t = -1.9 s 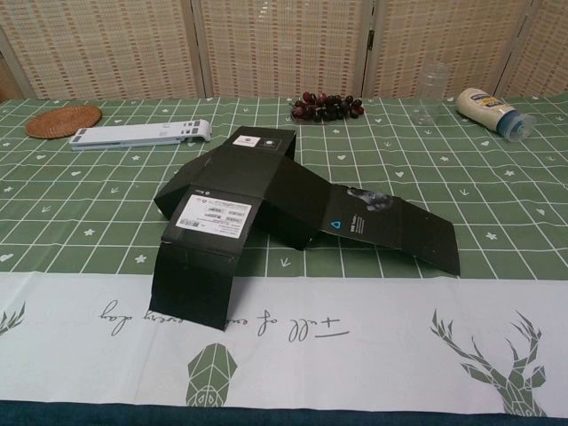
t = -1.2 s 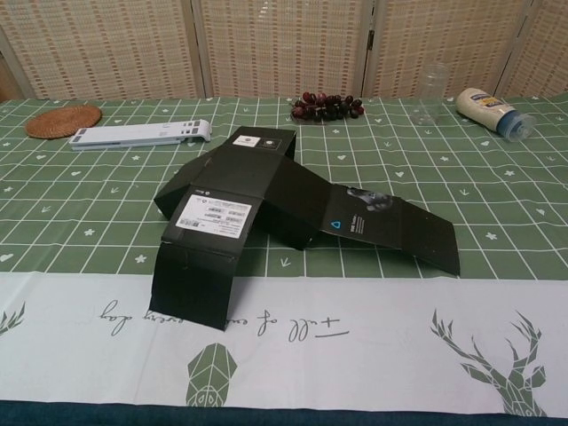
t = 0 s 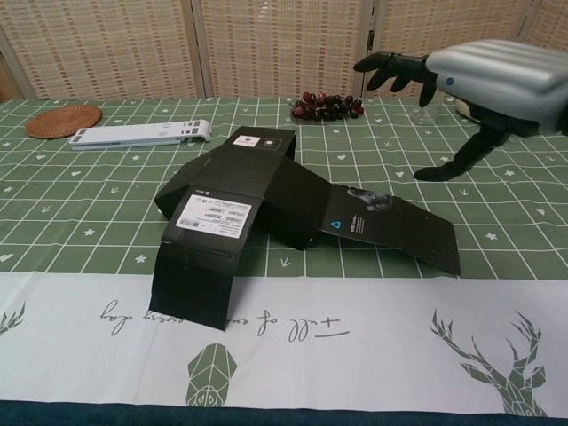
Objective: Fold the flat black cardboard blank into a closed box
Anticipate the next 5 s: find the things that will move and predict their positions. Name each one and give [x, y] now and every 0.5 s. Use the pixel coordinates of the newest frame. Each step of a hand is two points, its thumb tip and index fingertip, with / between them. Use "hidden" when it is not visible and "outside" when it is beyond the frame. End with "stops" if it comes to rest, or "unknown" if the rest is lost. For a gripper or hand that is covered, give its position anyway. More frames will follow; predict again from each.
black cardboard box blank: [273, 216] [273, 216] [273, 216] [272, 215] [255, 200] [243, 178] [272, 162] [312, 162] [305, 193] [272, 204] [303, 204]
right robot hand: [415, 176]/[355, 67] [329, 214]/[265, 126] [329, 237]/[270, 156] [322, 240]/[274, 167] [308, 205]/[267, 152] [286, 145]/[254, 125] [304, 99]/[271, 66] [370, 99]/[338, 74] [373, 153]/[343, 123] [355, 195]/[327, 149] [346, 175]/[339, 129]

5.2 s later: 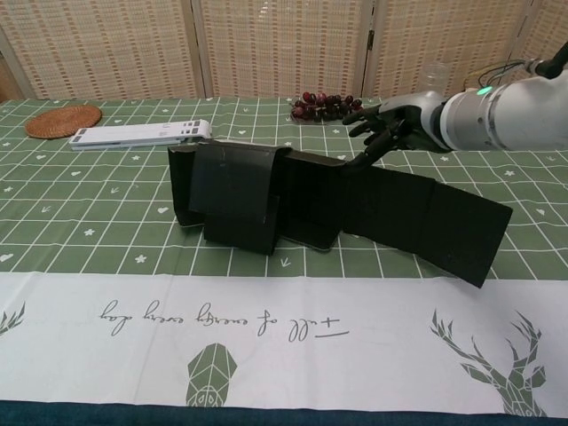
black cardboard box blank: [315, 204] [300, 186] [300, 185] [300, 185] [300, 185] [280, 186] [253, 199] [248, 207] stops
left robot hand: outside outside outside outside outside outside outside outside [4, 193]/[52, 126] [32, 197]/[80, 130] [63, 203]/[110, 135]
right robot hand: [343, 168]/[343, 122] [349, 159]/[362, 99] [320, 133]/[314, 47] [286, 188]/[266, 130] [264, 210]/[246, 175] [252, 214]/[235, 183] [261, 230]/[239, 202] [286, 213]/[250, 166] [358, 130]/[319, 97] [422, 102]/[392, 93] [431, 124]/[407, 117]

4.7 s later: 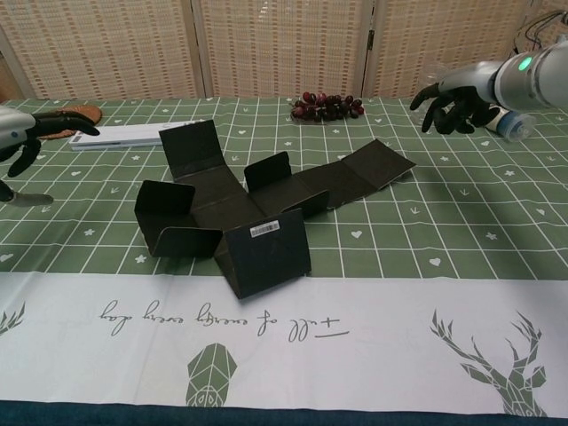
black cardboard box blank: [248, 208] [248, 208] [248, 208] [237, 212] [222, 218] [214, 222] [211, 230] [211, 235] [216, 234] [211, 232] [208, 234]
left robot hand: [51, 200]/[98, 133] [72, 206]/[118, 136] [100, 214]/[145, 142] [122, 222]/[169, 149] [123, 226]/[174, 153] [125, 226]/[178, 154] [135, 225]/[185, 150] [146, 226]/[193, 149] [153, 223]/[199, 146] [127, 209]/[169, 130] [106, 194]/[142, 111]
right robot hand: [438, 114]/[412, 107] [427, 131]/[403, 124] [413, 149]/[393, 135] [398, 159]/[377, 142] [390, 160]/[367, 149] [373, 168]/[346, 159] [356, 184]/[324, 176] [345, 194]/[309, 185] [337, 195]/[300, 184] [351, 208]/[326, 157] [368, 212]/[342, 145]

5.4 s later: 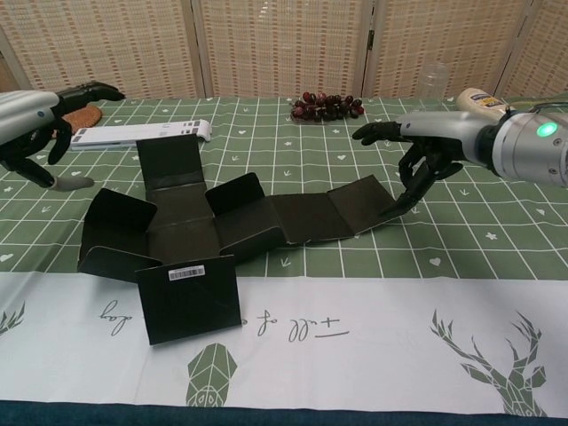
black cardboard box blank: [206, 236] [206, 236] [206, 236] [206, 236] [206, 236] [205, 236] [208, 235] [225, 229] [240, 226] [241, 226] [237, 228]
left robot hand: [91, 183]/[122, 97] [76, 174]/[105, 87] [65, 173]/[92, 83] [51, 174]/[77, 83] [42, 174]/[65, 82] [38, 174]/[60, 81] [38, 175]/[60, 82] [48, 189]/[74, 100] [87, 222]/[124, 140] [128, 237]/[163, 152] [148, 239]/[175, 145]
right robot hand: [381, 215]/[353, 137] [392, 206]/[347, 126] [370, 223]/[311, 154] [342, 243]/[287, 180] [322, 249]/[272, 188] [312, 250]/[264, 190] [312, 243]/[267, 188] [326, 230]/[280, 180] [338, 226]/[292, 173] [334, 223]/[285, 169] [316, 212]/[258, 162]

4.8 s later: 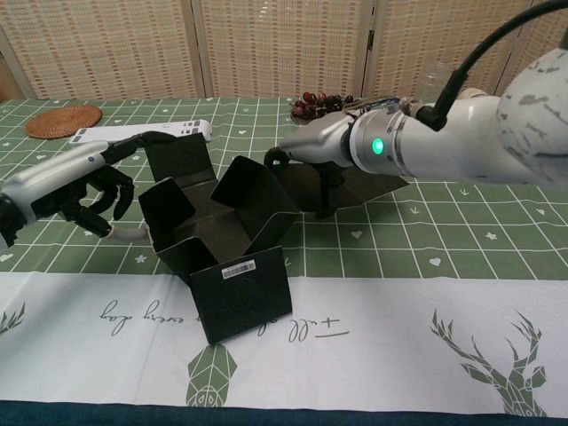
black cardboard box blank: [240, 226] [233, 231] [231, 233] [233, 233] [229, 233] [226, 233] [219, 233] [217, 234] [222, 230] [213, 222] [198, 202]
left robot hand: [146, 233]/[174, 138] [153, 252]/[176, 158] [161, 260]/[184, 175] [169, 262]/[188, 181] [176, 267]/[194, 186] [180, 271]/[194, 192] [180, 275]/[189, 198] [180, 278]/[187, 203] [181, 275]/[188, 206] [175, 265]/[183, 194] [155, 242]/[165, 173]
right robot hand: [321, 217]/[268, 164] [306, 202]/[238, 158] [304, 198]/[229, 161] [300, 194]/[218, 166] [297, 192]/[211, 167] [291, 194]/[201, 172] [279, 195]/[187, 177] [268, 196]/[177, 181] [265, 189]/[184, 177] [273, 185]/[174, 152] [315, 181]/[221, 116]

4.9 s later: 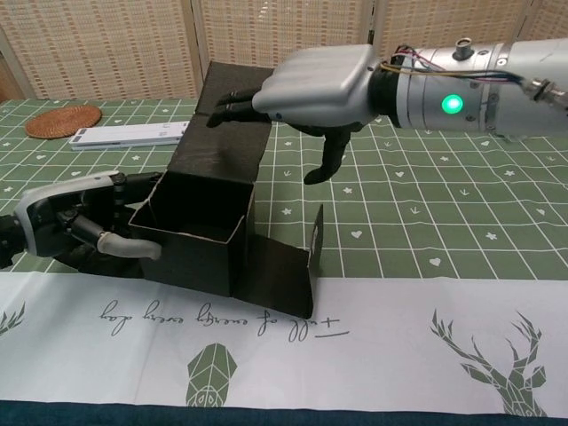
black cardboard box blank: [202, 210] [183, 169] [168, 135] [167, 142] [172, 158] [182, 197] [197, 219] [208, 224] [212, 226] stops
left robot hand: [159, 252]/[169, 180] [139, 202]/[149, 146] [120, 154]/[128, 116] [121, 162]/[130, 119] [132, 188]/[146, 132] [152, 234]/[168, 167] [163, 261]/[182, 188] [171, 269]/[190, 195] [175, 268]/[195, 192] stops
right robot hand: [305, 181]/[209, 124] [354, 181]/[269, 85] [328, 198]/[247, 86] [282, 188]/[196, 67] [242, 186]/[144, 62] [240, 220]/[142, 134] [245, 247]/[168, 184] [257, 263]/[189, 206] [256, 265]/[190, 210] [248, 265]/[193, 222] [248, 269]/[194, 233]

